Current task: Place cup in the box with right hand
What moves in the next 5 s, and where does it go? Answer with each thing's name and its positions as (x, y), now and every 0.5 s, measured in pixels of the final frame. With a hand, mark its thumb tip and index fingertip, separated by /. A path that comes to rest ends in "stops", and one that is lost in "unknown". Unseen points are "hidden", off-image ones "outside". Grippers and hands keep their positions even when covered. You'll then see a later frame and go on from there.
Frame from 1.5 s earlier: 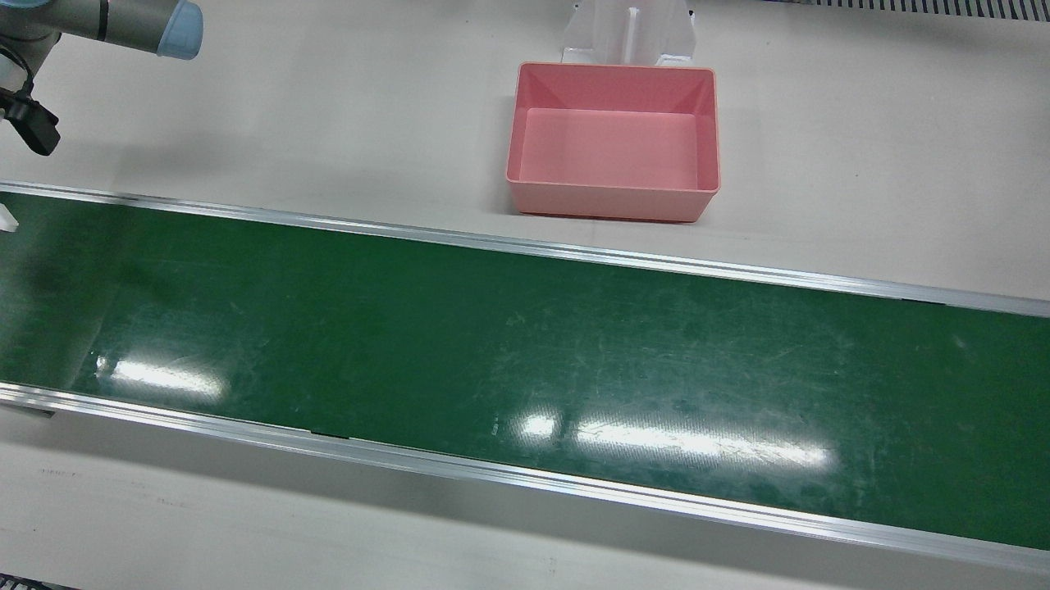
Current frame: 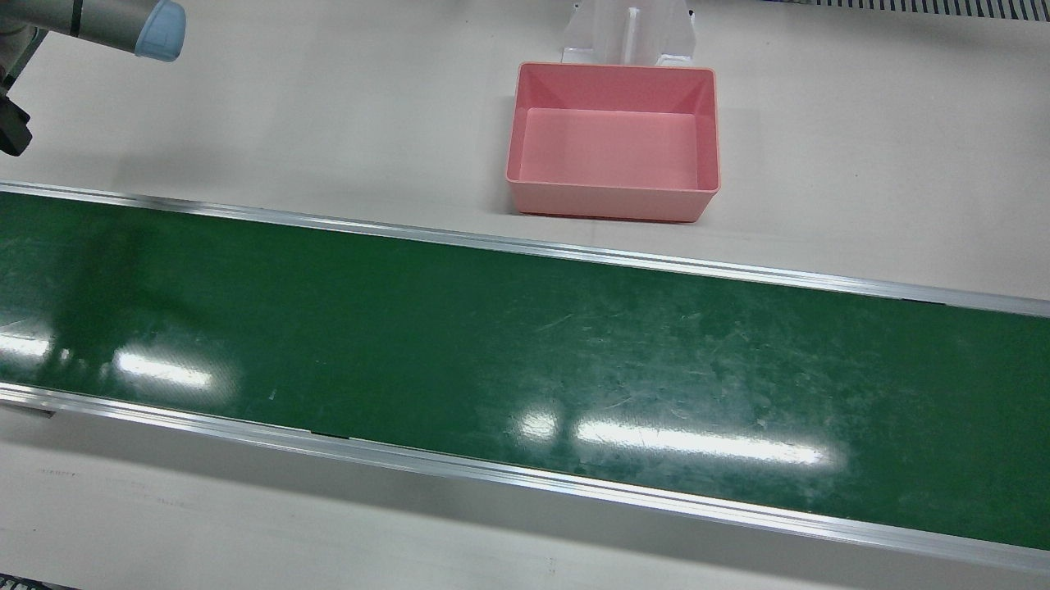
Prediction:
blue plastic cup: hidden hidden hidden (976, 398) (893, 386) (810, 374) (707, 359) (610, 345) (526, 334) (444, 323) (370, 314)
robot hand: outside outside outside (29, 225)/(0, 341) (38, 222)/(0, 339) (47, 218)/(0, 338) (53, 217)/(0, 338) (62, 220)/(0, 339) (77, 228)/(0, 342) (88, 234)/(0, 344) (91, 232)/(0, 343)

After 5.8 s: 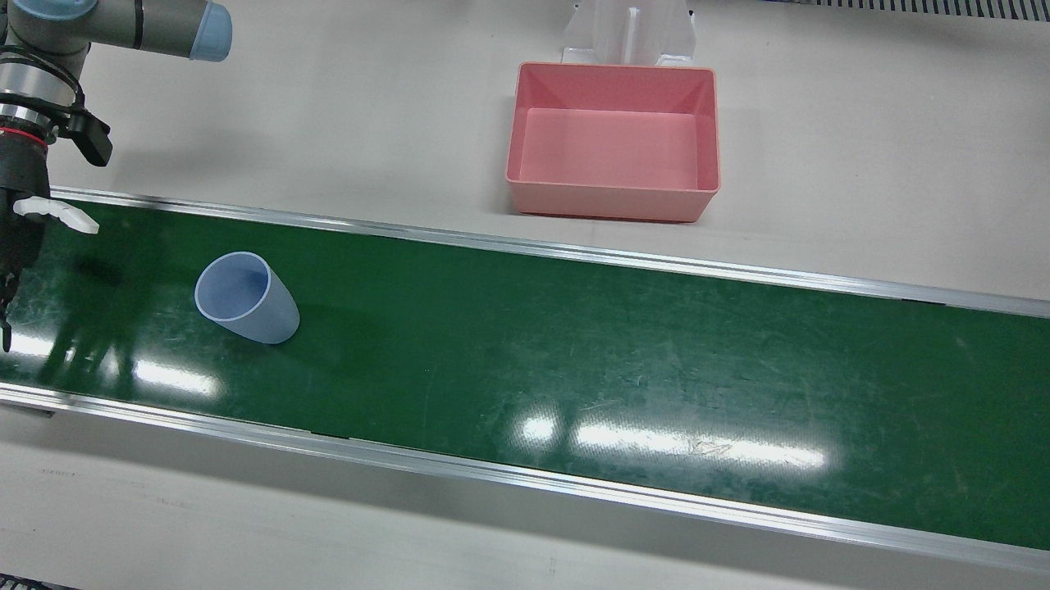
blue plastic cup: (248, 298) (193, 291) (148, 281) (109, 268) (94, 248) (243, 175) (391, 101) (522, 50) (552, 115) (574, 157) (579, 149)
robot hand: (97, 229)/(0, 341) (122, 228)/(35, 348) (130, 231)/(69, 333) (129, 236)/(102, 304) (143, 231)/(149, 271) (268, 152)/(296, 212) (392, 72)/(444, 153) (504, 8)/(573, 102) (546, 31)/(607, 91) (538, 55)/(577, 105) (428, 83)/(416, 171)

